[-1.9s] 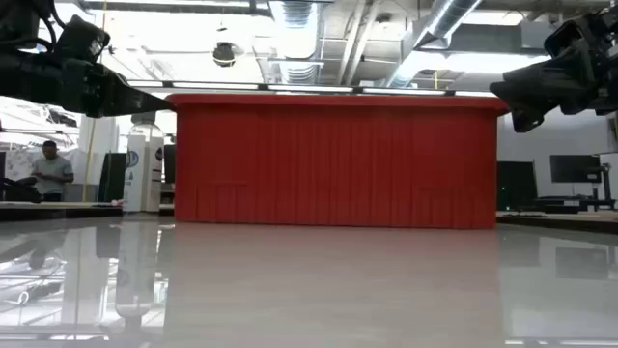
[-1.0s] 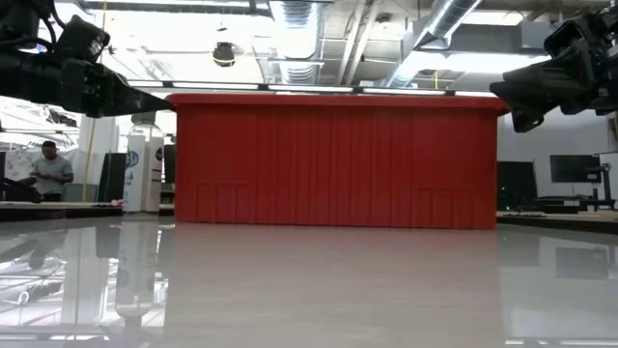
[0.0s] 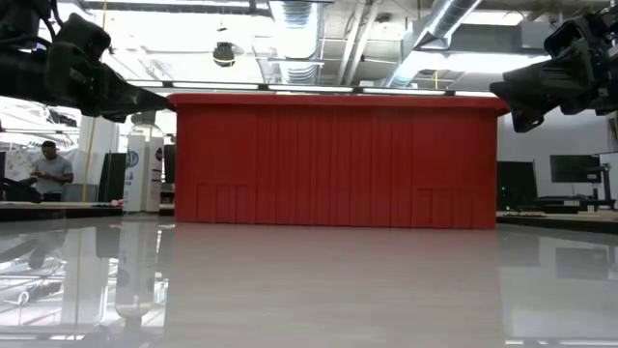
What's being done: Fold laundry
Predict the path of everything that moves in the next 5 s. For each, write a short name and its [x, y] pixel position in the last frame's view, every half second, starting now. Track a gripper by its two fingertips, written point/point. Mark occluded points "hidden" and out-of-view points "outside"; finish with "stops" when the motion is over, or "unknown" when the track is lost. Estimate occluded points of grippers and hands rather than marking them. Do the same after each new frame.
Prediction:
robot's left gripper: [166, 101]/[166, 101] [166, 101]/[166, 101] [164, 100]/[164, 100] [165, 100]/[165, 100] [168, 68]/[168, 67] [168, 17]/[168, 12] [215, 2]/[218, 0] [217, 2]/[222, 3] [250, 53]/[251, 58] [251, 99]/[249, 103] [240, 128]/[237, 130]
robot's right gripper: [504, 83]/[490, 95] [501, 85]/[488, 95] [501, 84]/[488, 95] [496, 89]/[485, 99] [495, 68]/[484, 80] [499, 8]/[490, 23] outside outside/[492, 9] [474, 24]/[474, 34] [474, 29]/[475, 39] [475, 30]/[475, 40]

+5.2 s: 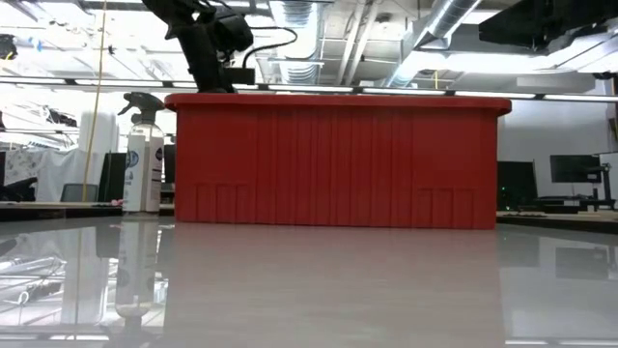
teal shorts: hidden hidden [263, 82] [259, 48] [232, 49] [208, 50] hidden [228, 153] [241, 161] [227, 165] [212, 178]
robot's left gripper: [235, 135]/[233, 138] [253, 115]/[253, 115] outside outside outside outside outside outside outside outside outside
robot's right gripper: [475, 32]/[476, 41] [475, 39]/[477, 44] [475, 39]/[477, 45] [475, 38]/[477, 46] [475, 38]/[477, 46] [476, 47]/[478, 53] [476, 45]/[478, 53] [478, 72]/[477, 83] [466, 82]/[452, 94] [429, 103]/[416, 103] [421, 194]/[410, 177]

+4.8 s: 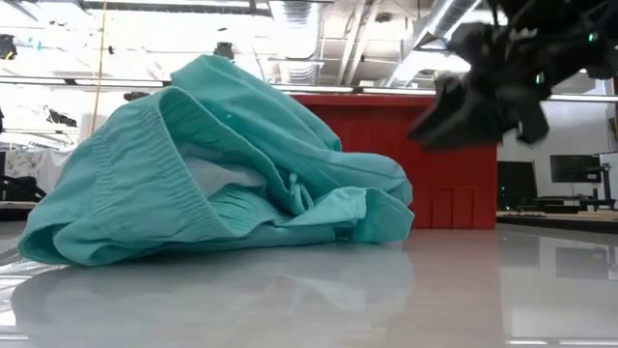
robot's left gripper: outside outside outside outside outside outside outside [253, 100]/[246, 99] [245, 132]/[246, 140] [249, 132]/[253, 138] [259, 124]/[264, 122]
robot's right gripper: [421, 156]/[407, 144] [408, 189]/[410, 185] [409, 159]/[416, 180] [406, 163]/[414, 187] [414, 159]/[424, 187] [399, 171]/[414, 187] [389, 157]/[402, 173] [383, 148]/[395, 164] [382, 146]/[394, 164] [385, 151]/[398, 166] [390, 155]/[404, 168]

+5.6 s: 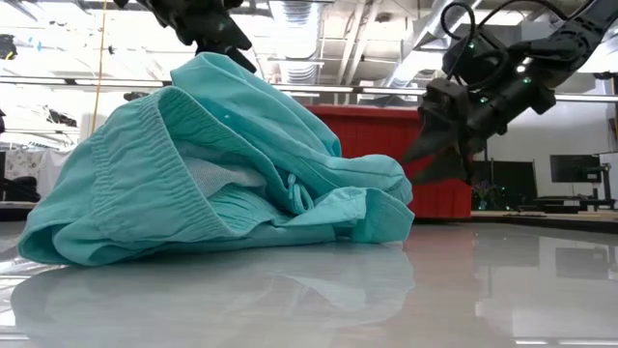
teal shorts: [212, 178] [212, 178] [212, 178] [212, 178] [210, 178] [257, 169] [304, 159] [330, 161] [329, 166] [329, 168] [305, 170]
robot's left gripper: [254, 68]/[250, 46] [253, 66]/[249, 42] [253, 66]/[249, 42] [253, 66]/[249, 42] [254, 66]/[249, 43] [254, 63]/[249, 40] [235, 11]/outside [243, 59]/[201, 74] [322, 69]/[280, 84] [326, 171]/[296, 185] [259, 156]/[259, 156]
robot's right gripper: [401, 163]/[409, 184] [404, 158]/[412, 185] [396, 161]/[404, 189] [390, 171]/[398, 201] [393, 178]/[394, 180] [352, 73]/[352, 74] outside [344, 13]/[345, 13] [339, 23]/[339, 23] [341, 27]/[341, 27] [350, 54]/[350, 54]

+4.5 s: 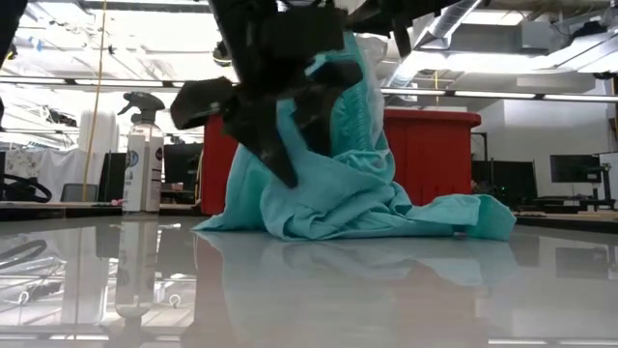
teal shorts: [329, 168] [305, 170] [280, 146] [283, 117] [289, 114] [292, 127] [295, 140] [293, 168] [291, 195] [290, 217] [290, 217]
robot's left gripper: [326, 171]/[296, 185] [259, 156]/[259, 156] [207, 4]/[207, 4] outside outside outside [49, 56]/[49, 56] outside outside outside outside
robot's right gripper: [341, 27]/[341, 27] [350, 54]/[350, 54] [374, 66]/[374, 66] [428, 4]/[428, 5] outside [454, 10]/[454, 10] [541, 27]/[541, 28] outside/[606, 86] outside outside outside

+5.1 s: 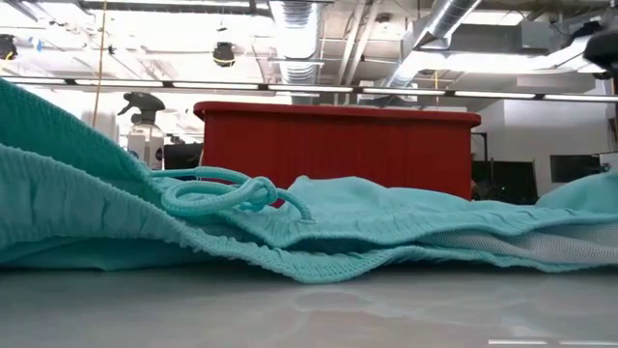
teal shorts: [290, 217] [288, 215] [290, 208] [290, 208] [290, 208] [290, 208] [290, 208] [290, 206] [276, 163] [263, 121] [278, 121]
robot's left gripper: outside outside outside [4, 58]/outside outside outside outside outside outside outside outside
robot's right gripper: outside outside [544, 151]/[543, 150] [526, 153]/[524, 152] [522, 151]/[519, 150] [521, 151]/[519, 149] [522, 151]/[519, 150] [522, 151]/[520, 150] [488, 78]/[488, 78] outside outside

